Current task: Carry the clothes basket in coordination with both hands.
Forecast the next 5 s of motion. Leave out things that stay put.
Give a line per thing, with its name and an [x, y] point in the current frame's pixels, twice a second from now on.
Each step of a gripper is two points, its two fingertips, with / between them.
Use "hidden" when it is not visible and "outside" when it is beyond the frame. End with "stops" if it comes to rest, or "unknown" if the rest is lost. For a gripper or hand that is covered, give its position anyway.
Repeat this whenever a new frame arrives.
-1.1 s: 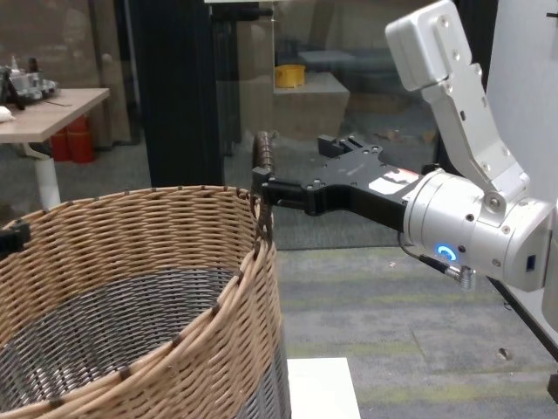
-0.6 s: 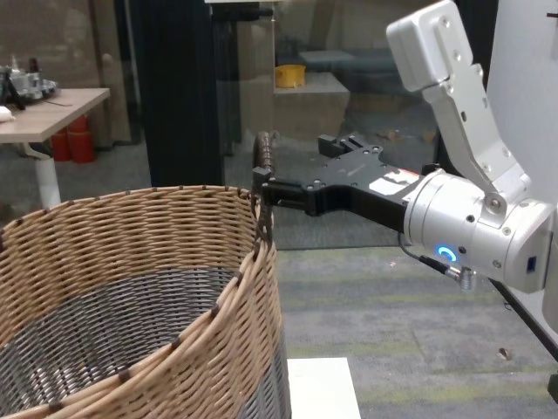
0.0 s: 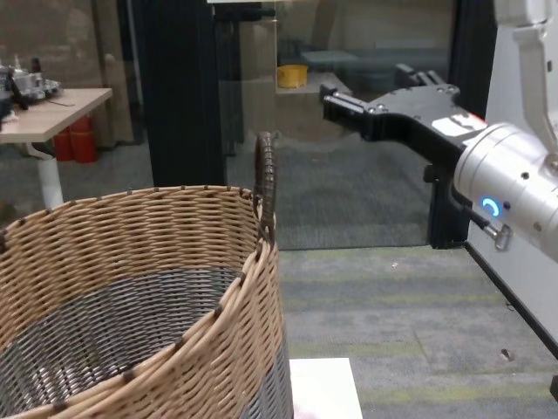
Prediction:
robot's left gripper: outside/[11, 69] outside/[45, 6] outside outside stops
robot's right gripper: [324, 79]/[391, 66] [347, 40]/[417, 29] [352, 24]/[424, 12] [351, 28]/[422, 16] stops

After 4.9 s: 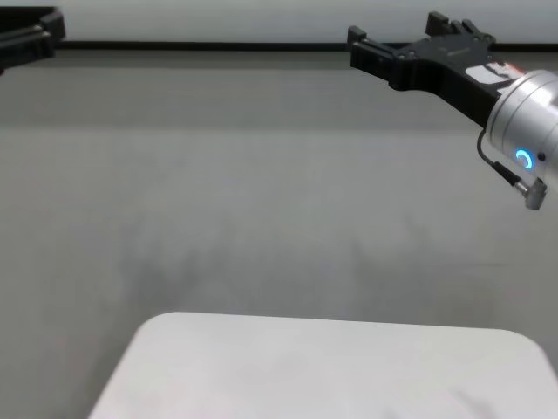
robot's left gripper: outside outside outside outside outside outside outside/[52, 25] [30, 38]/[84, 63] [61, 60]/[111, 84] [56, 72]/[105, 95] [57, 71]/[106, 94]
robot's right gripper: [351, 29]/[422, 18] [351, 29]/[422, 17] [351, 29]/[422, 17] [351, 29]/[422, 18] [351, 29]/[422, 17] [351, 30]/[421, 19] [346, 66]/[414, 55] [335, 122]/[398, 110] [333, 141]/[394, 129] stops

